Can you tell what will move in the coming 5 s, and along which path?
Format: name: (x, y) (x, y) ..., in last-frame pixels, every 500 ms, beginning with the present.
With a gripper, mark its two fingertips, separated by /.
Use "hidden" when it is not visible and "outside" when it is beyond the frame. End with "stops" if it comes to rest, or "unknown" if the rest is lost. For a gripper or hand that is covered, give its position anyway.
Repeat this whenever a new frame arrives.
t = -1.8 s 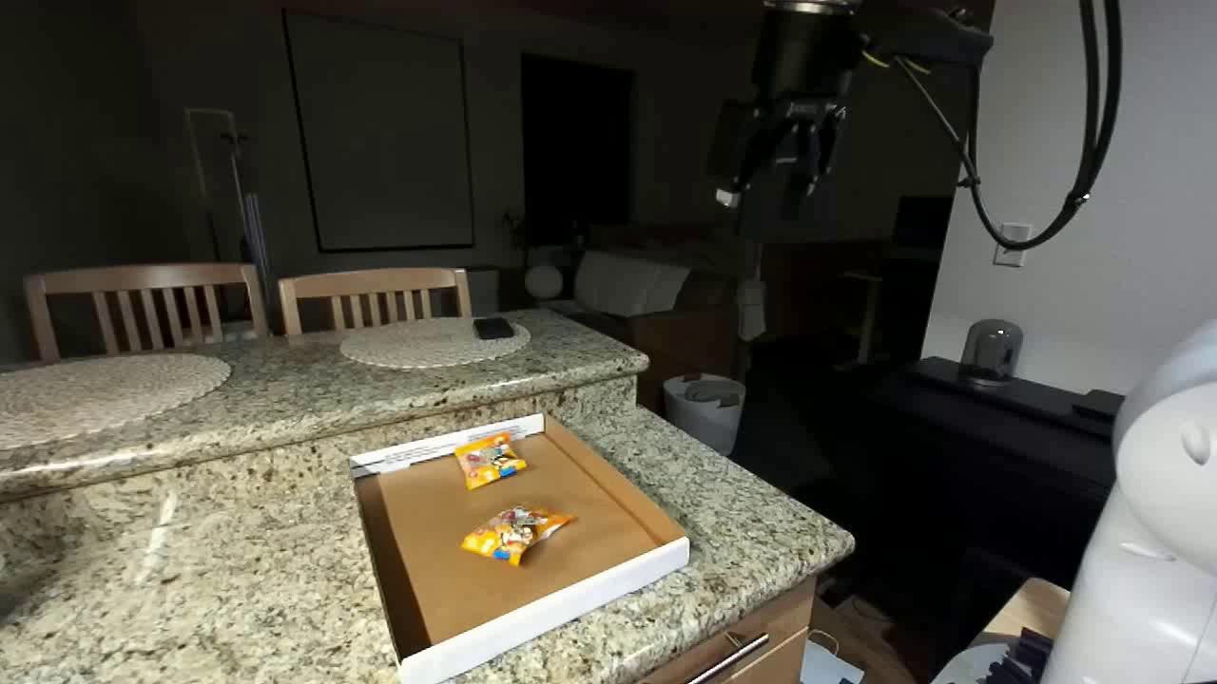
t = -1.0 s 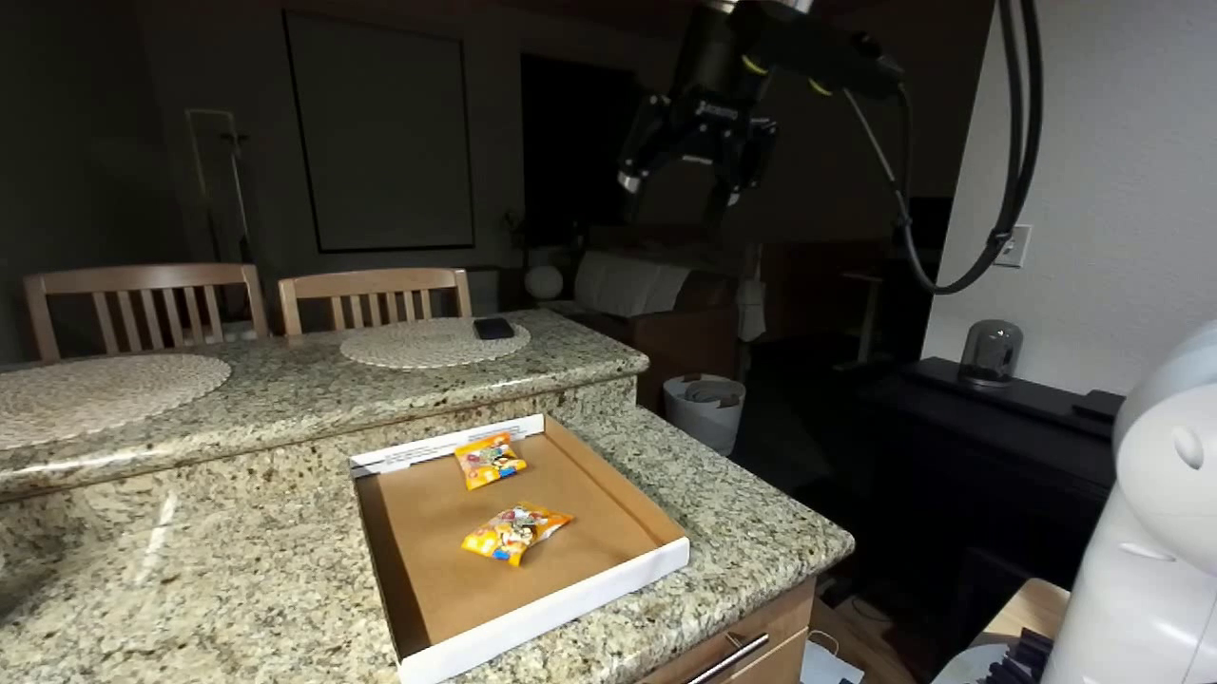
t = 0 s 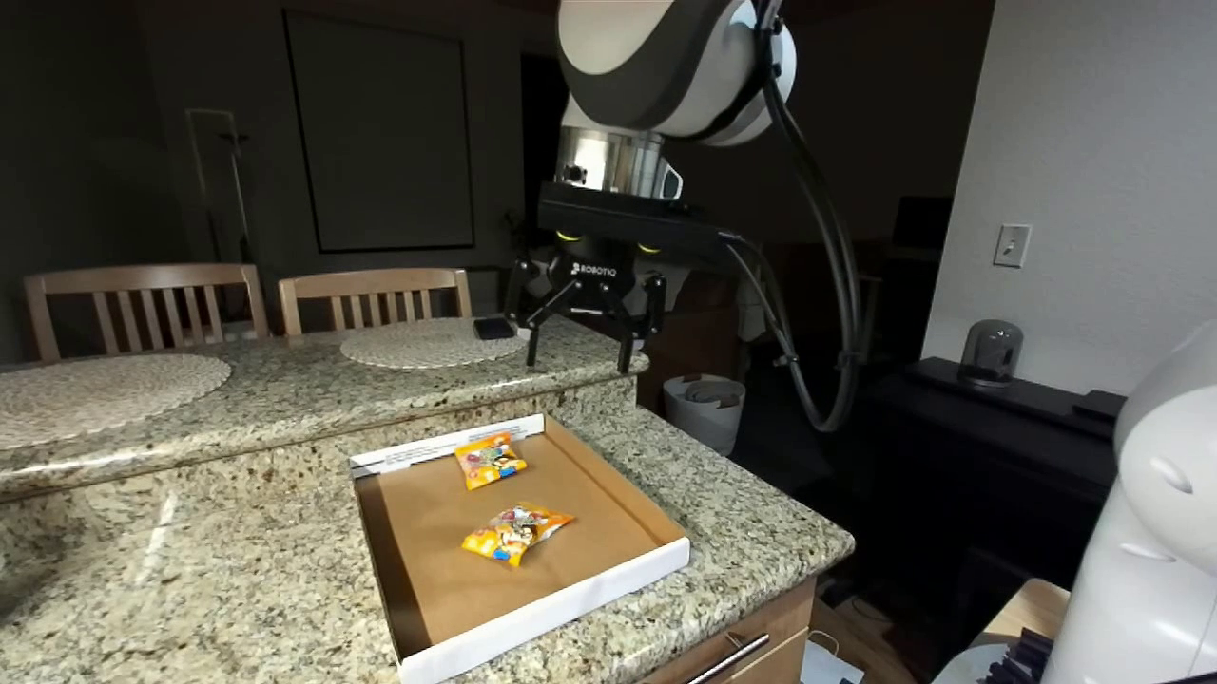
orange snack packet: (515, 534) (515, 534) (515, 534) (515, 534) (515, 534) (513, 533) (508, 526) (505, 518) (497, 493) (486, 460) (472, 401)
gripper: (620, 369)/(536, 362) (562, 439)/(475, 439) (557, 500)/(482, 507) (541, 540)/(467, 554) (557, 542)/(485, 563) (537, 539)/(468, 554) (521, 537)/(479, 544) (504, 538)/(496, 539) (496, 536)/(491, 536) (484, 489)/(479, 489) (465, 418)/(460, 418)

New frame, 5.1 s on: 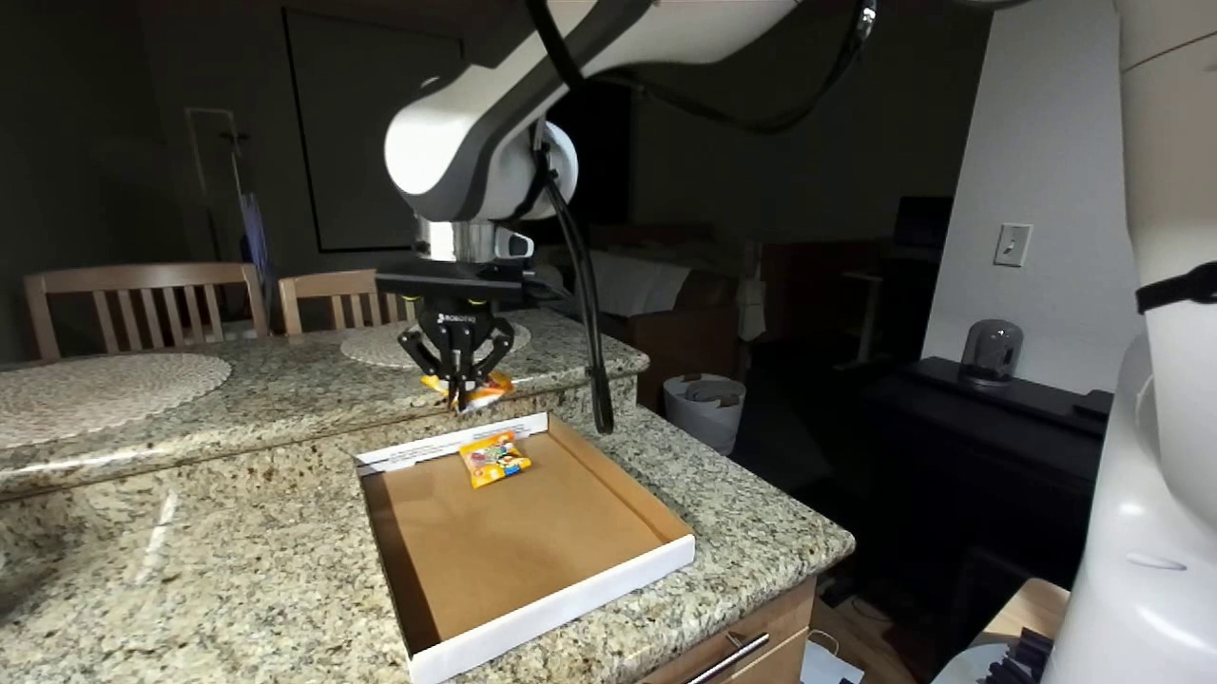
orange snack packet: (470, 389) (466, 357) (463, 352) (457, 351) (446, 365) (439, 369) (436, 375) stops
gripper: (462, 408)/(457, 407) (457, 378)/(453, 377) (455, 372)/(451, 372) (453, 366)/(450, 366) (433, 382)/(430, 381) (430, 377)/(427, 376) (436, 376)/(415, 374) (444, 359)/(398, 350) (452, 388)/(395, 379) (498, 424)/(443, 420) (517, 457)/(463, 455)

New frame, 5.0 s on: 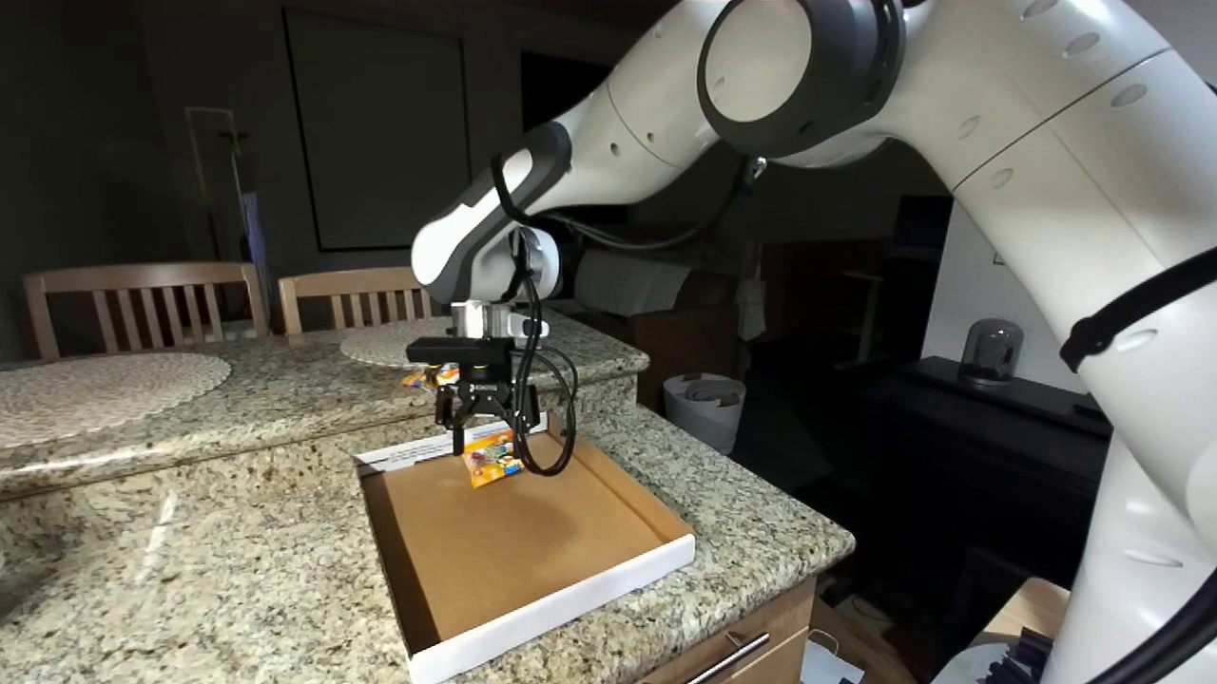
gripper: (517, 457)/(463, 455) (510, 467)/(457, 464) (512, 476)/(461, 474) (503, 477)/(470, 475) (491, 476)/(484, 476) (493, 474)/(491, 474) (495, 464)/(492, 464) (508, 439)/(504, 439) (549, 443)/(533, 441) (587, 465)/(553, 460) (579, 465)/(543, 456)

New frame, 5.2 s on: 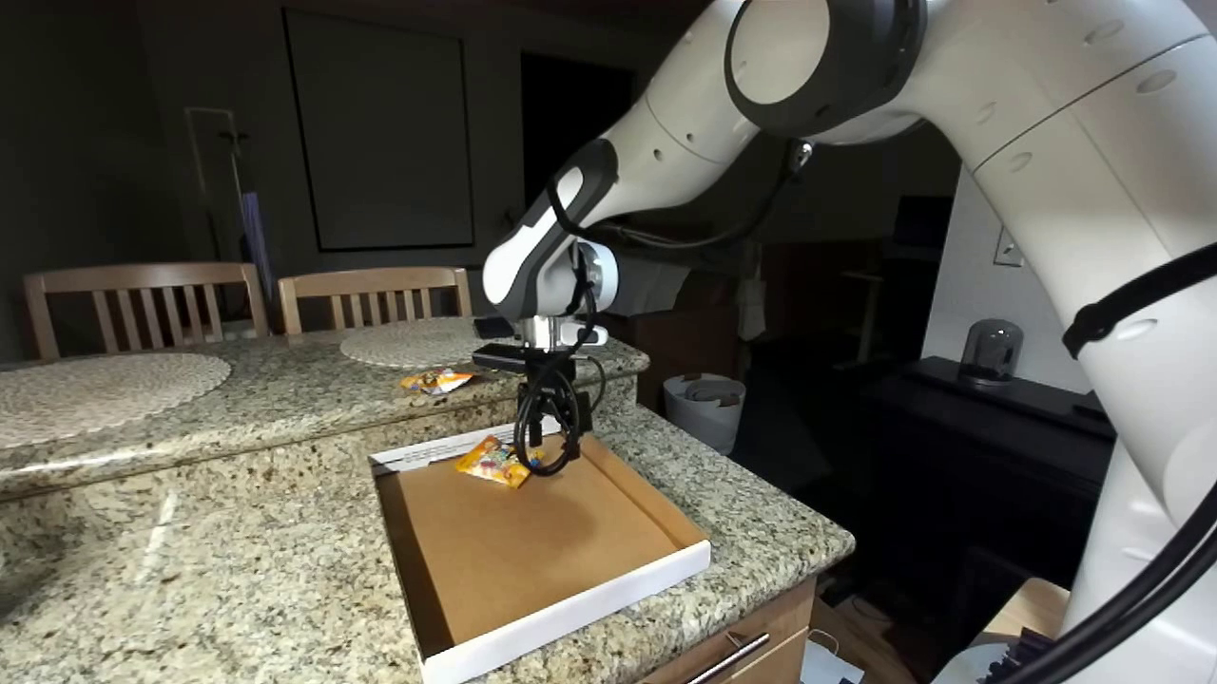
orange snack packet: (500, 462) (500, 462) (499, 463) (496, 467) (493, 472) (491, 477) (491, 477) (483, 475) (483, 475) (478, 480) (468, 484)
gripper: (573, 459)/(539, 447) (565, 465)/(536, 451) (551, 459)/(527, 442) (542, 474)/(519, 459) (535, 467)/(525, 459) (530, 462)/(530, 462) (531, 463)/(528, 461) (527, 469)/(513, 459) (524, 472)/(500, 456) (516, 474)/(504, 466) (511, 471)/(511, 471)

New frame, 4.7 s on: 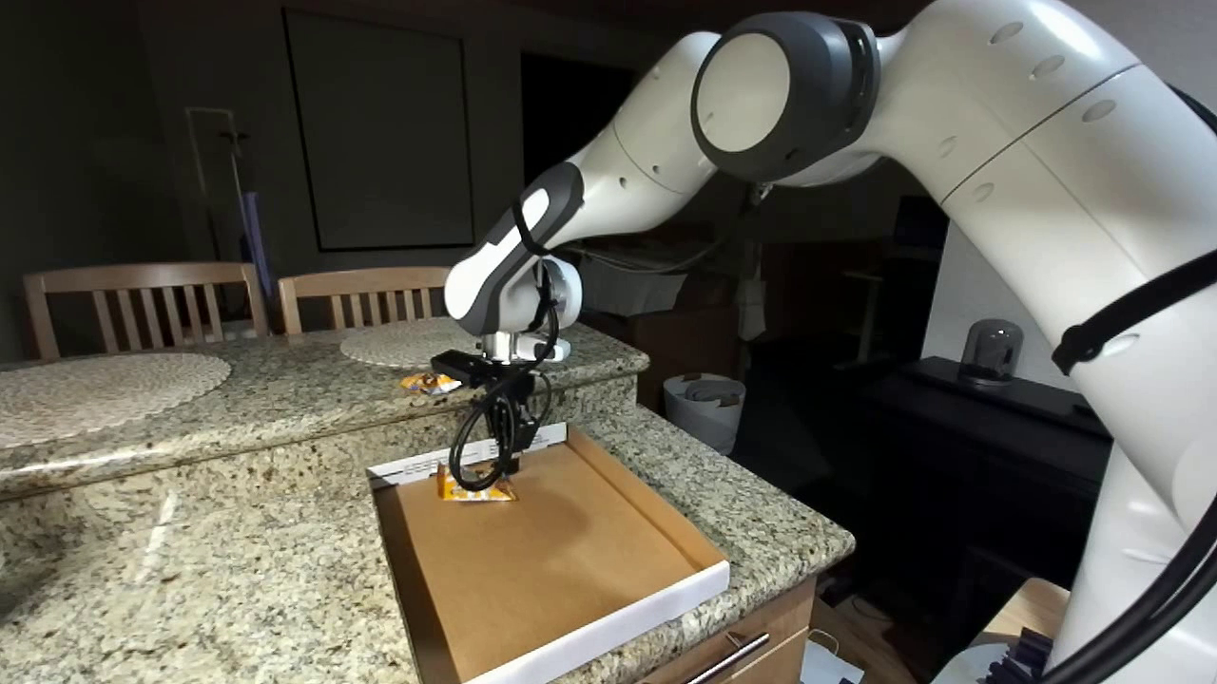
gripper: (513, 473)/(507, 469) (511, 471)/(509, 470) (514, 466)/(494, 457) (516, 466)/(482, 450) (516, 482)/(481, 469) (512, 486)/(493, 479) (507, 480)/(506, 479) (512, 477)/(509, 476) (527, 476)/(507, 468) (528, 483)/(493, 470) (517, 485)/(493, 475)

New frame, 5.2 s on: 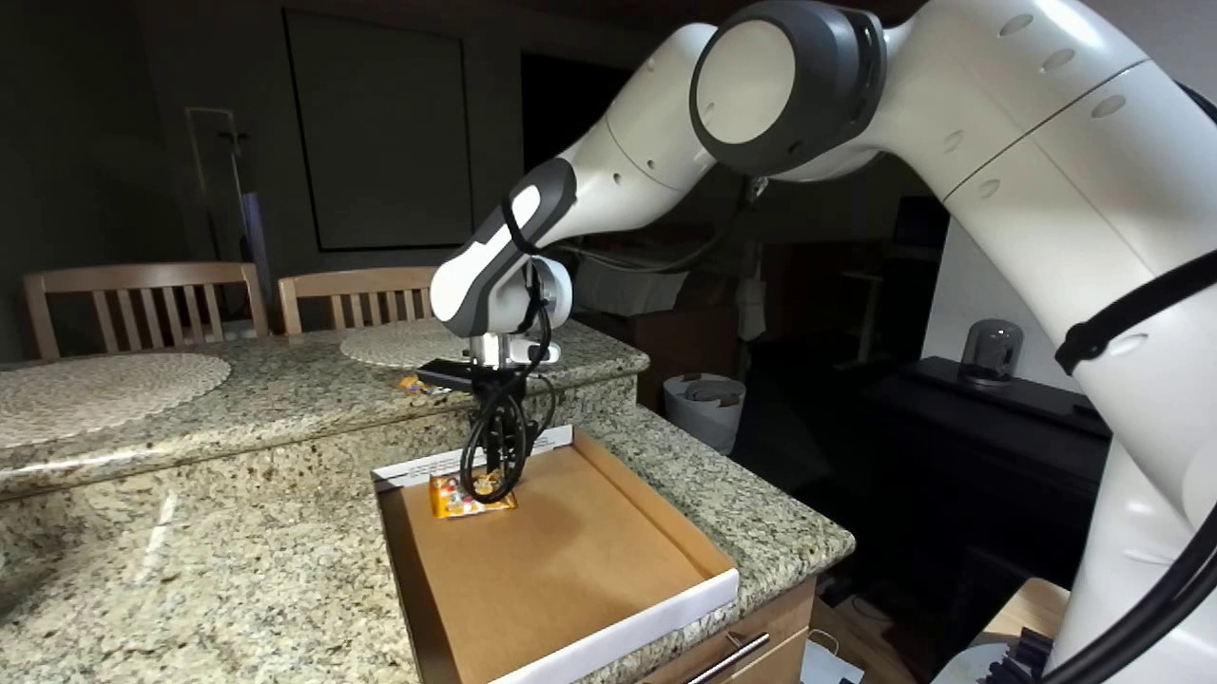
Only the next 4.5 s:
orange snack packet: (472, 492) (471, 496) (466, 498) (466, 501) (466, 504) (464, 507) (457, 511) stops
shallow white cardboard box: (542, 564) (548, 572) (548, 572) (549, 573) (550, 575) (553, 578) stops
gripper: (513, 483)/(496, 477) (506, 481)/(506, 481) (508, 479)/(506, 478) (507, 478)/(487, 469) (511, 487)/(480, 478) (504, 493)/(491, 489) (499, 492)/(499, 492) (503, 488)/(493, 485) (497, 468)/(467, 460) (499, 482)/(446, 479)

